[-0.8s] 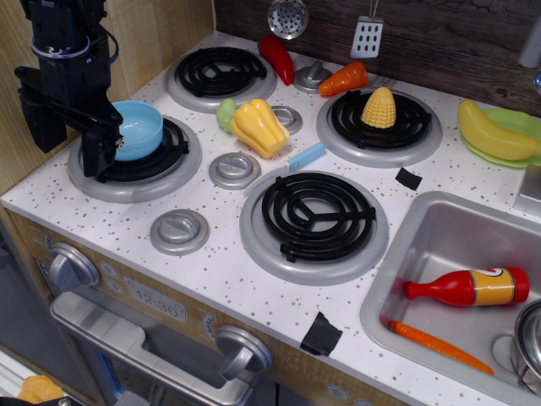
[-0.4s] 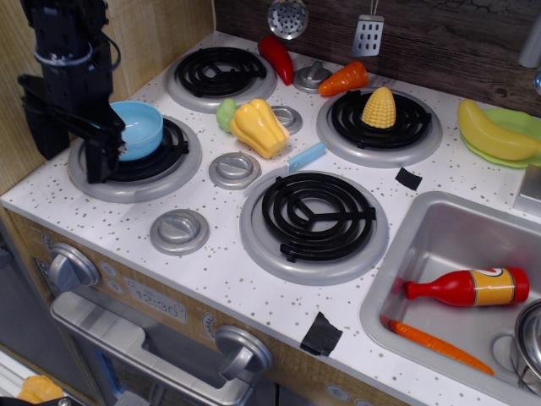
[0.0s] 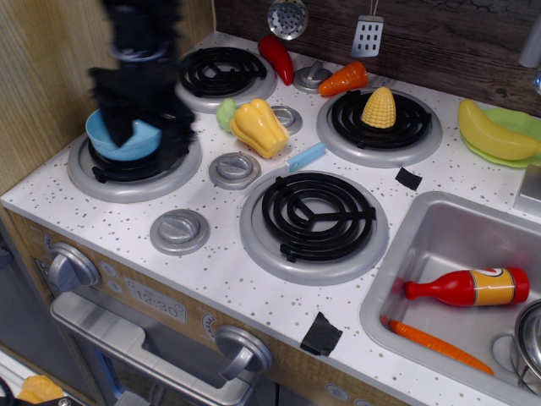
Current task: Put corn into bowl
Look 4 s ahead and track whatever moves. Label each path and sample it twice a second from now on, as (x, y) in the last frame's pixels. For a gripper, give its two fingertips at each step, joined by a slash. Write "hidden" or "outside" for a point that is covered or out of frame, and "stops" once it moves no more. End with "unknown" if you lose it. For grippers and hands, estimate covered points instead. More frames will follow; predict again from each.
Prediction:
yellow toy corn: (380, 108) (380, 108) (380, 108) (380, 109) (383, 109) (361, 101) (317, 77) (243, 67) (164, 78)
black robot gripper: (121, 144)/(167, 167) (231, 117)/(277, 141) (312, 102)/(358, 124) (346, 109)/(394, 127) (362, 111)/(409, 127) (345, 100)/(383, 116) (301, 78)/(338, 95) (227, 70)/(265, 88) (147, 81)/(185, 100)

